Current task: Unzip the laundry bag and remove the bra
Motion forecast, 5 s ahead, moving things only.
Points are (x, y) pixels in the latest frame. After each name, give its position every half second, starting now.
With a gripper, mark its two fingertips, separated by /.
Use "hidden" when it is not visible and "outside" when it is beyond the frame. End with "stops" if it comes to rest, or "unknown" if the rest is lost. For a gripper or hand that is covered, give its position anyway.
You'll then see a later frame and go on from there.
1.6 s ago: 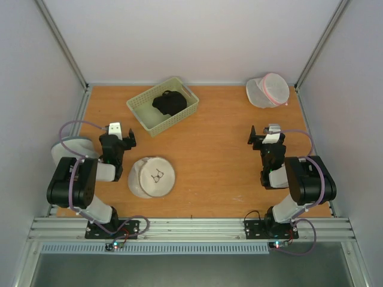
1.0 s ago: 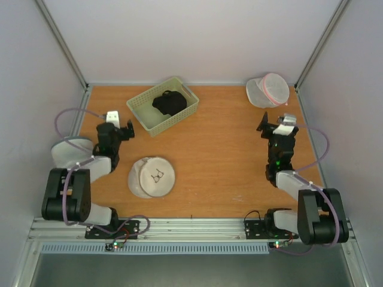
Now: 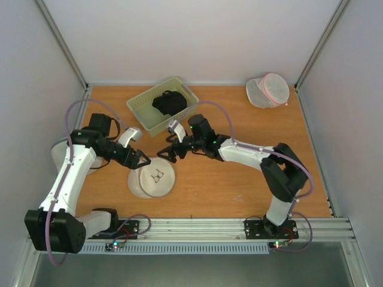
white mesh laundry bag with bra logo: (151, 177) (152, 177) (153, 170) (154, 141) (154, 154) (156, 159) (158, 139) (163, 138) (164, 128) (163, 141) (156, 137)
robot's left gripper: (140, 155)/(151, 162) (141, 149)/(152, 157) (139, 143)/(150, 154) (144, 133)/(148, 152) (149, 144)/(151, 157) (152, 152)/(152, 152) (152, 126)/(153, 126) (153, 125)/(153, 125) (134, 122)/(147, 142) (144, 135)/(149, 154) (150, 149)/(150, 149)
robot's right gripper: (156, 151)/(165, 138) (159, 165)/(162, 161) (162, 157)/(162, 157) (153, 142)/(153, 142) (154, 148)/(154, 147) (153, 147)/(153, 140) (178, 135)/(184, 123) (174, 135)/(174, 135) (169, 125)/(169, 125) (164, 138)/(164, 137) (162, 136)/(164, 127)

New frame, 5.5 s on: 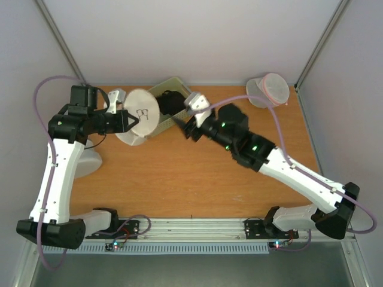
white mesh laundry bag with bra logo: (138, 117) (141, 113) (140, 114) (141, 113) (142, 112) (147, 113) (157, 135) (158, 151) (160, 157) (163, 158) (163, 158)
robot's left gripper: (139, 121)/(139, 121) (138, 115)/(138, 115) (139, 115)/(139, 115) (140, 114)/(140, 114) (140, 114)/(140, 114) (141, 116)/(141, 116) (151, 137)/(151, 137) (142, 141)/(156, 144) (148, 130)/(156, 142) (164, 159)/(165, 169) (164, 161)/(164, 166)
robot's right gripper: (170, 113)/(184, 100) (144, 148)/(151, 138) (142, 143)/(149, 135) (143, 135)/(148, 129) (145, 132)/(145, 132) (162, 124)/(163, 124) (172, 140)/(172, 140) (167, 167)/(167, 167) stops

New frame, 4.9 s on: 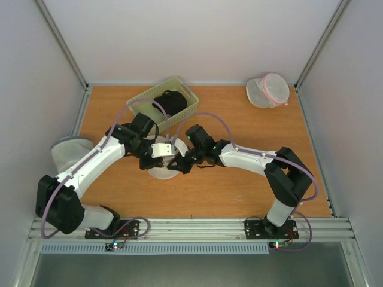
white mesh laundry bag with bra logo: (163, 158) (164, 158) (165, 159) (166, 159) (164, 162) (163, 169) (165, 169) (168, 169) (169, 170) (166, 176) (168, 176)
peach bra: hidden hidden hidden hidden hidden hidden (166, 166) (167, 166) (169, 166) (165, 172) (166, 176)
robot's left gripper: (163, 161)/(163, 166) (164, 160)/(164, 161) (162, 160)/(162, 160) (165, 158)/(165, 158) (155, 149)/(160, 169) (157, 154)/(158, 163) (160, 160)/(160, 160) (161, 163)/(161, 163) (160, 152)/(160, 152) (157, 144)/(159, 159) (162, 153)/(162, 172)
robot's right gripper: (165, 166)/(165, 166) (166, 164)/(166, 164) (172, 158)/(172, 158) (182, 144)/(183, 144) (173, 155)/(174, 155) (165, 164)/(165, 164) (168, 164)/(168, 164) (184, 149)/(184, 149) (187, 148)/(187, 148) (174, 170)/(174, 169) (173, 171)/(173, 171)

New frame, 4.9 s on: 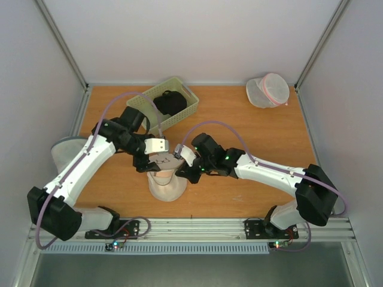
white mesh laundry bag with bra logo: (168, 176) (168, 176) (168, 177) (169, 178) (167, 179) (166, 180) (164, 182) (168, 185) stops
peach bra: (166, 176) (166, 176) (166, 176) (168, 175) (168, 175) (166, 177) (164, 179) (169, 183) (167, 186) stops
robot's left gripper: (161, 151)/(161, 170) (166, 161)/(165, 176) (168, 162)/(168, 170) (169, 163)/(169, 163) (159, 161)/(159, 161) (155, 161)/(155, 161) (156, 161)/(156, 161) (157, 165)/(154, 184) (164, 174)/(163, 192) (167, 175)/(167, 180) (164, 177)/(164, 177)
robot's right gripper: (173, 172)/(173, 172) (172, 171)/(172, 171) (174, 171)/(175, 171) (176, 168)/(177, 168) (184, 161)/(184, 160) (181, 161)/(181, 161) (177, 166)/(177, 166) (181, 176)/(181, 176) (174, 175)/(174, 175) (172, 175)/(172, 175) (180, 173)/(181, 173)

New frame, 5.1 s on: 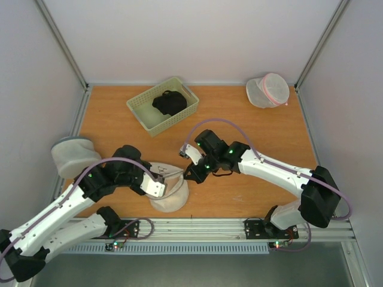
white mesh laundry bag with bra logo: (168, 187) (168, 188) (169, 189) (169, 191) (168, 192) (170, 184) (172, 178) (173, 176) (177, 172) (180, 169) (181, 172)
peach bra: (169, 187) (169, 188) (170, 190) (169, 191) (168, 191) (170, 186) (172, 182) (173, 180) (175, 177) (177, 172) (177, 172)
robot's left gripper: (163, 179)/(163, 179) (162, 177)/(162, 177) (163, 177)/(163, 177) (164, 176)/(164, 176) (167, 163)/(165, 178) (134, 137)/(153, 147) (146, 179)/(159, 173) (157, 179)/(160, 177) (158, 166)/(158, 166) stops
robot's right gripper: (181, 174)/(181, 174) (181, 172)/(181, 172) (182, 158)/(193, 142) (163, 181)/(168, 165) (164, 170)/(164, 170) (170, 154)/(170, 154) (170, 150)/(170, 150) (171, 149)/(171, 149) (189, 137)/(189, 137) (200, 143)/(206, 146) (214, 139)/(229, 144)

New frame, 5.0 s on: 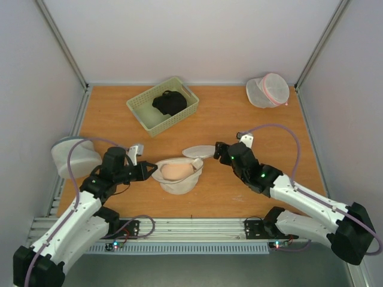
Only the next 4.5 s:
peach bra: (177, 172) (177, 172) (177, 172) (176, 172) (174, 171) (172, 168) (169, 156) (161, 116) (149, 89) (146, 101)
robot's right gripper: (215, 139)/(231, 146) (158, 170)/(165, 162) (162, 172)/(170, 168) (167, 172)/(185, 164) (175, 169)/(175, 169) (169, 163)/(170, 163) (174, 148)/(174, 147) (172, 95)/(172, 95) (154, 71)/(154, 71) (151, 94)/(151, 94)

